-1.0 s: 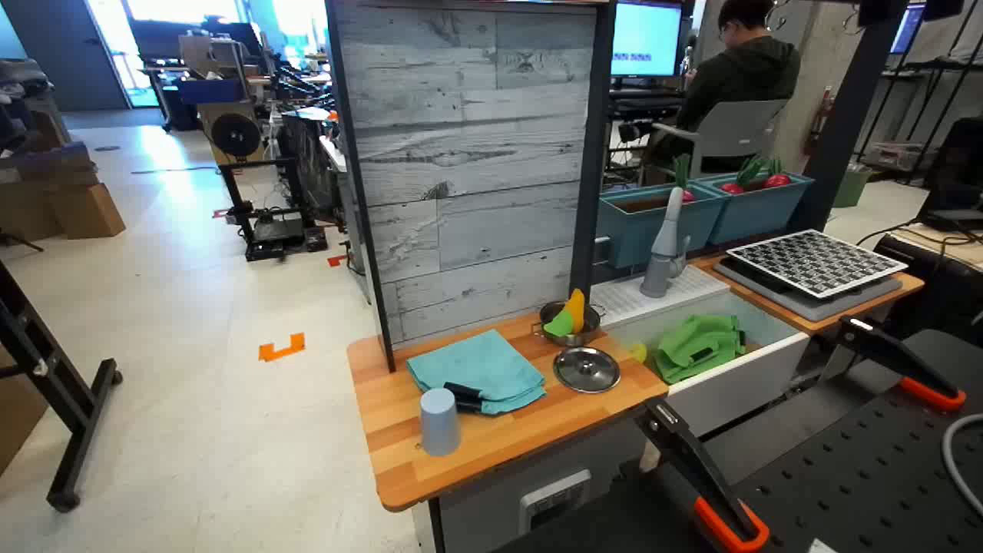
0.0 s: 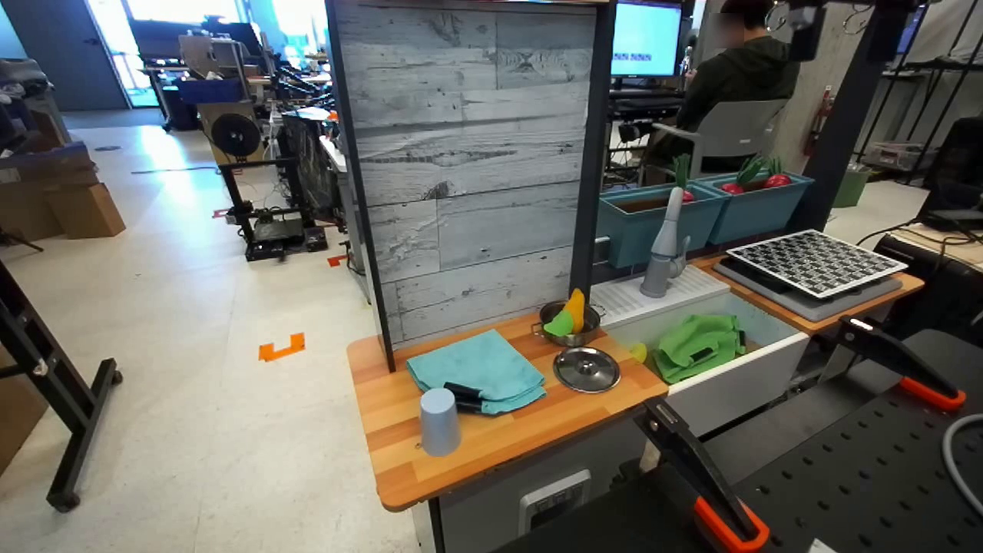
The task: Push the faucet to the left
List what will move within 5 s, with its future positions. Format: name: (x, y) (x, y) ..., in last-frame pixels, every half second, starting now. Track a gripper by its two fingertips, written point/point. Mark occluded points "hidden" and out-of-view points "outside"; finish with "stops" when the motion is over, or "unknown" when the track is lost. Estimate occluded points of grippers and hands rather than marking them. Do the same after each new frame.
gripper: (878, 64)/(806, 64) (776, 129)/(705, 120) (725, 193)/(661, 185) (704, 217)/(646, 208) (682, 222)/(656, 218) (676, 222)/(662, 220) (674, 220)/(660, 218) (670, 222)/(633, 215) (656, 221)/(606, 206) (645, 219)/(599, 197) (646, 223)/(600, 201)

